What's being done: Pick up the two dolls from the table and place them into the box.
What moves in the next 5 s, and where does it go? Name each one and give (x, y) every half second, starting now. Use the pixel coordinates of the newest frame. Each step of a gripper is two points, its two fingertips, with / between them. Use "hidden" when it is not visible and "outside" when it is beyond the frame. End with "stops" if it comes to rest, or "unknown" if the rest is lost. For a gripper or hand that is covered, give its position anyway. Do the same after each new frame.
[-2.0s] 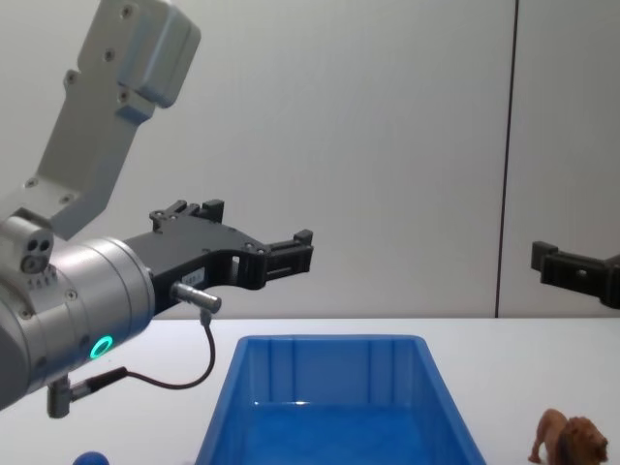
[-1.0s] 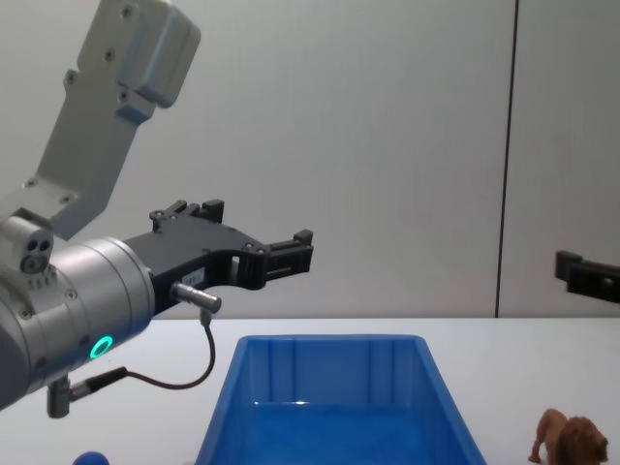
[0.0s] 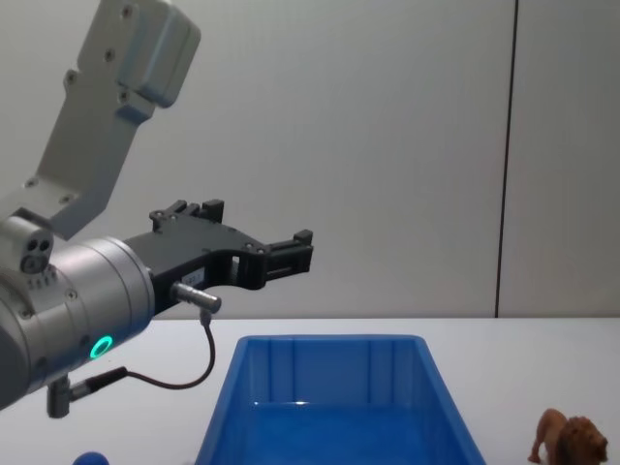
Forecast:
pink toy pig: hidden hidden hidden (618, 372) (580, 305) (434, 368) (301, 450) (315, 457) stops
right gripper: outside outside outside outside (553, 310)/(579, 297) (465, 312)/(501, 297) (381, 316)/(430, 298) (411, 325)/(475, 303) (490, 338)/(560, 316) (526, 409)/(597, 386) (540, 460)/(583, 440)

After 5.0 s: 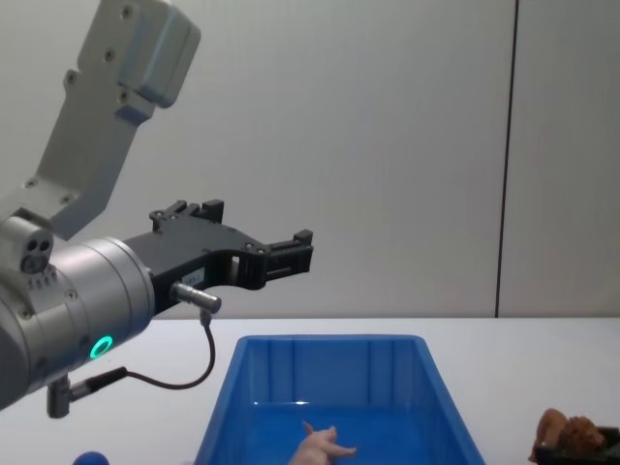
pink toy pig: (315, 457) (315, 457) (315, 457) (315, 457) (306, 454) (300, 451) stops
brown toy lion: (571, 444) (568, 425) (521, 351) (421, 387) (379, 444) (380, 463) stops
left gripper: (216, 209)/(305, 239) (216, 209)/(305, 239) (216, 209)/(305, 239) (216, 209)/(305, 239) (216, 209)/(305, 239) (216, 209)/(305, 239) (196, 220)/(286, 251) (130, 275)/(225, 305) (80, 361)/(178, 389) (60, 437)/(152, 461) (64, 455)/(121, 463)
right gripper: (540, 460)/(583, 440) (553, 441)/(578, 425) (509, 366)/(533, 351) (414, 329)/(453, 311) (372, 327)/(429, 303) (415, 320)/(478, 295) (462, 307)/(525, 284) (480, 301)/(543, 279) (486, 299)/(548, 278) stops

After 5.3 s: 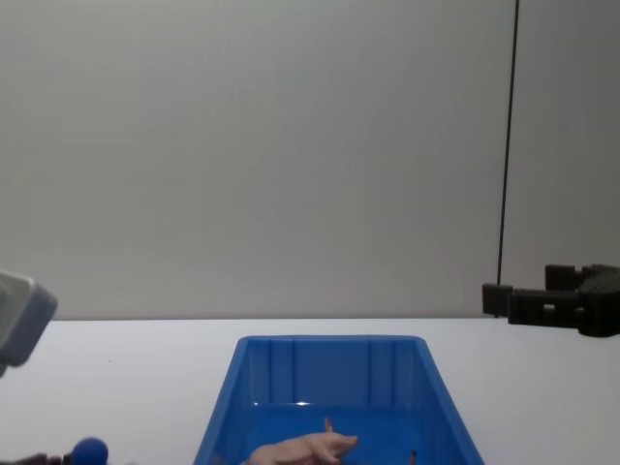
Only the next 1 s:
blue rounded toy: (89, 456) (183, 434) (277, 413)
left gripper: (67, 463)/(103, 463) (152, 379)/(202, 390) (237, 292)/(300, 314)

